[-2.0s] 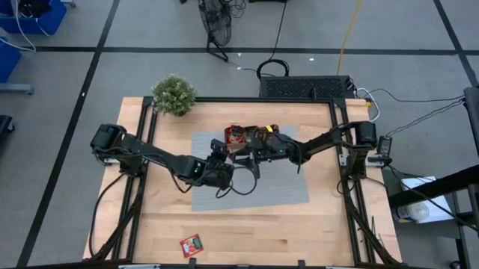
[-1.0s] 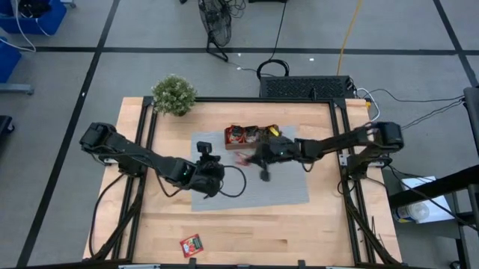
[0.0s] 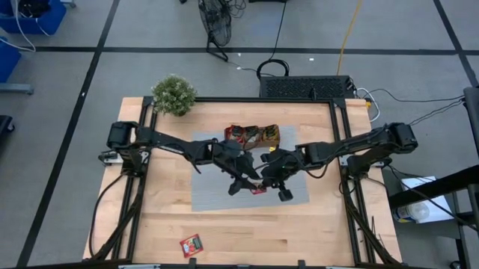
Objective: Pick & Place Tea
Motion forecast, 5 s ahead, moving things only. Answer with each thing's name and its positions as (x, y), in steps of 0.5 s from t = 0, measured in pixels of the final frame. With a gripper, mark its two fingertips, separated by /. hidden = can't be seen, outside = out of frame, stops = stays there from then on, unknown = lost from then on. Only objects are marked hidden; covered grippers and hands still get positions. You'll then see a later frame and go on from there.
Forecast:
red tea packet: (258, 188) (258, 188) (247, 171) (235, 154) (234, 138) stops
robot's left gripper: (260, 180)/(257, 189) (261, 185)/(258, 192) (260, 188)/(260, 188) (242, 158)/(242, 158) (237, 139)/(237, 139) (238, 134)/(238, 134) (237, 135)/(237, 135) (236, 137)/(236, 137) (236, 141)/(236, 141) (235, 138)/(236, 139) (235, 135)/(238, 144)
robot's right gripper: (260, 187)/(260, 187) (260, 186)/(260, 186) (258, 186)/(258, 186) (265, 184)/(264, 183) (257, 173)/(257, 172) stops

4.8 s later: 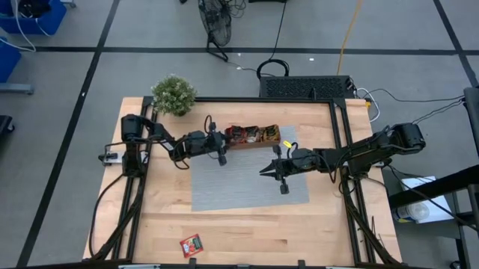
red tea packet: (192, 245) (192, 245) (192, 245) (192, 245) (189, 242) (194, 228) (204, 206) (215, 184) (221, 160) (226, 134) (232, 131)
robot's left gripper: (236, 137)/(237, 142) (232, 134)/(236, 146) (202, 200)/(202, 215) (189, 247)/(190, 259) (181, 237)/(184, 248) (185, 221)/(189, 231) (191, 230)/(191, 230) (214, 192)/(214, 193) (218, 139)/(218, 140) (225, 128)/(225, 128) (232, 134)/(231, 135)
robot's right gripper: (259, 174)/(259, 173) (259, 174)/(259, 173) (259, 174)/(259, 173) (259, 174)/(259, 173) (258, 174)/(258, 173) (258, 174)/(258, 173) (258, 174)/(258, 173) (254, 177)/(253, 176) (243, 157)/(242, 151) (267, 152)/(266, 146) (277, 147)/(277, 140)

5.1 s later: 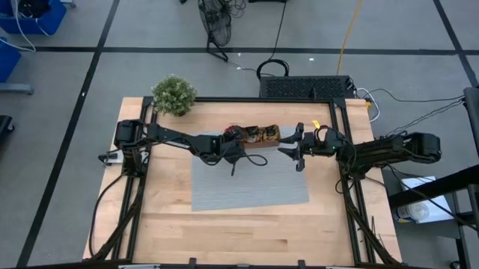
robot's left gripper: (232, 134)/(231, 136) (235, 130)/(233, 132) (237, 129)/(236, 131) (214, 144)/(214, 148) (193, 148)/(193, 151) (189, 146)/(189, 149) stops
robot's right gripper: (277, 147)/(277, 140) (277, 147)/(277, 140) (277, 147)/(277, 141) (287, 150)/(287, 143) (298, 147)/(299, 140) (300, 151)/(300, 144) (302, 146)/(303, 139) stops

